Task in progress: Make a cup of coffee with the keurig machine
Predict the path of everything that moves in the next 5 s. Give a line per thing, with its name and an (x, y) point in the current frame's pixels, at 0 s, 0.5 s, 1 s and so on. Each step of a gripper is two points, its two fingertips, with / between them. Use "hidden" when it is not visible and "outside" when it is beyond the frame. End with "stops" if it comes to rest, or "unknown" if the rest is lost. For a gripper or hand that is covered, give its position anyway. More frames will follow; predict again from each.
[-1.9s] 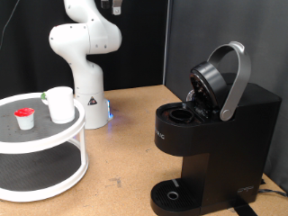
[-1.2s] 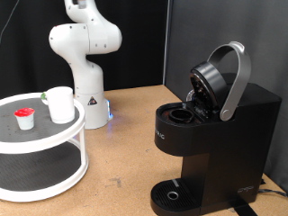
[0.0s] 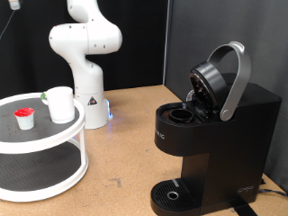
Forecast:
white coffee pod with red top: (25, 119) (25, 119) (25, 119) (25, 119) (25, 119) (25, 119) (25, 119) (25, 119) (25, 119) (25, 118) (23, 109)
white robot gripper: (15, 9)/(17, 3) (20, 29)/(21, 22) (23, 49)/(24, 40) (22, 66)/(24, 56) (21, 84)/(23, 72) (17, 103)/(20, 88) (23, 115)/(25, 99) (25, 122)/(27, 107) (26, 124)/(27, 108) (25, 121)/(27, 111) (23, 110)/(25, 103)

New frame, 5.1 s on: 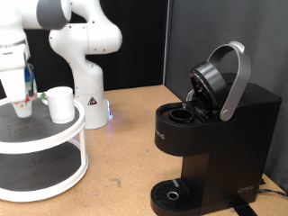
white coffee pod with red top: (22, 106) (31, 98) (46, 86) (66, 79) (91, 76) (118, 71) (148, 61) (167, 63) (170, 72) (175, 87) (178, 100)
white robot gripper: (22, 108)/(25, 100) (30, 99)/(32, 91) (43, 85)/(47, 78) (62, 78)/(67, 71) (86, 75)/(90, 67) (113, 69)/(116, 62) (147, 62)/(145, 55) (169, 63)/(165, 56) (172, 73)/(168, 65) (177, 88)/(172, 80) (182, 101)/(176, 93)

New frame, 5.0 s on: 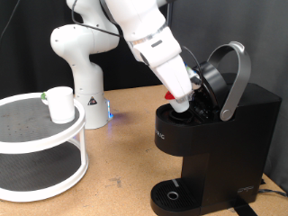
white coffee pod with red top: (178, 100) (180, 107) (181, 110) (181, 114) (181, 116) stops
white robot gripper: (182, 101)/(176, 93) (184, 108)/(178, 100) (185, 113)/(178, 103) (186, 118)/(178, 106) (187, 117)/(179, 104) (186, 108)/(178, 95) (180, 89)/(170, 78) (171, 55)/(155, 48) (170, 39)/(155, 33) (210, 26)/(192, 22) (232, 28)/(212, 24)

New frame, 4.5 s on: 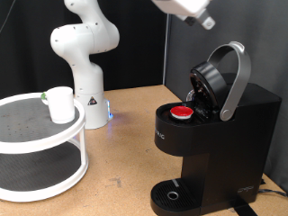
black coffee machine lid with silver handle: (220, 82) (220, 82) (220, 82) (220, 82) (220, 82) (220, 82) (219, 82) (214, 81) (207, 84) (200, 90) (195, 98)
white robot gripper: (210, 26)/(192, 22) (232, 28)/(212, 24) (253, 31)/(232, 26) (274, 33)/(253, 28) (264, 42)/(255, 40) (255, 47)/(251, 46) (248, 48)/(244, 47) (238, 46)/(234, 45) (218, 47)/(214, 46) (196, 57)/(192, 56) (179, 73)/(176, 72)

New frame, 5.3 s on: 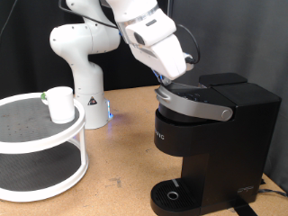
white robot gripper: (167, 84)/(164, 83) (164, 91)/(161, 90) (160, 99)/(158, 98) (163, 98)/(161, 96) (167, 82)/(166, 81) (156, 77)/(155, 75) (144, 73)/(144, 70) (126, 65)/(128, 62) (104, 54)/(108, 51) (100, 55)/(104, 52) (85, 44)/(89, 40)

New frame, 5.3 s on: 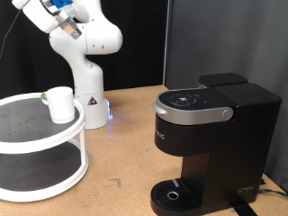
white robot gripper: (76, 37)/(81, 34) (66, 40)/(71, 36) (55, 39)/(59, 36) (43, 39)/(48, 36) (40, 48)/(45, 45) (39, 66)/(45, 62) (30, 77)/(47, 69) (28, 88)/(48, 78) (27, 99)/(48, 88) (32, 101)/(53, 90) (38, 100)/(52, 92)

